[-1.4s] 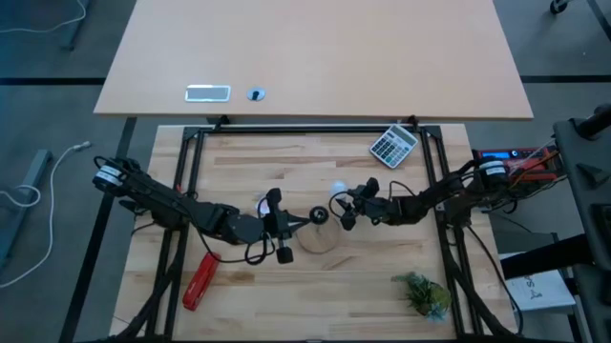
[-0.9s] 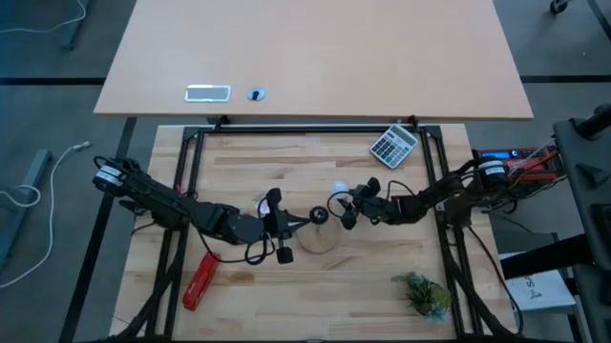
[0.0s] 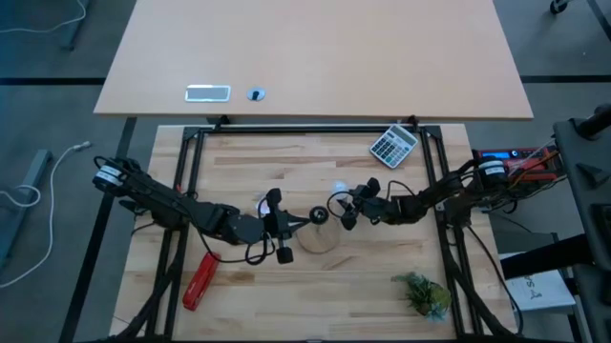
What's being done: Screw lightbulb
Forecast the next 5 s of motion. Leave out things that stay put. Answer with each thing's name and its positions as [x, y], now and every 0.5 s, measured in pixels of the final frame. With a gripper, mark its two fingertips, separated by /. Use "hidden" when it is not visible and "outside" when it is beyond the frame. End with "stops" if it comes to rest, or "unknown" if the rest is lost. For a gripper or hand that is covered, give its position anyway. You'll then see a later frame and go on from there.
white lightbulb: [339, 191] [336, 194] [334, 199] [333, 203] stops
robot's left gripper: [310, 220]/[310, 220] [310, 220]/[310, 220] [310, 221]/[310, 221] [310, 220]/[310, 220] [308, 219]/[308, 219] [296, 215]/[296, 215] [282, 214]/[282, 214] [285, 226]/[285, 226] [292, 203]/[292, 203] [253, 204]/[253, 204] [251, 209]/[251, 209]
robot's right gripper: [337, 199]/[344, 191] [334, 202]/[343, 190] [333, 199]/[342, 187] [335, 195]/[342, 182] [337, 202]/[341, 188] [341, 204]/[344, 191] [356, 203]/[359, 191] [360, 211]/[361, 200] [377, 200]/[376, 189] [385, 197]/[384, 189] [397, 195]/[397, 191]

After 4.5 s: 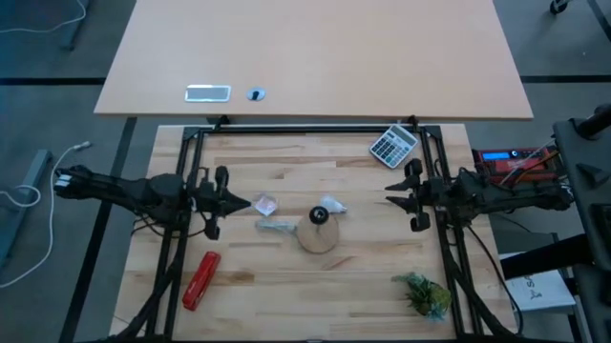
robot's left gripper: [253, 204]/[253, 204] [251, 209]/[251, 209] [251, 213]/[251, 213] [255, 217]/[255, 217] [257, 220]/[257, 220] stops
robot's right gripper: [385, 197]/[384, 189] [397, 195]/[397, 191] [397, 205]/[396, 203] [391, 209]/[390, 207] stops

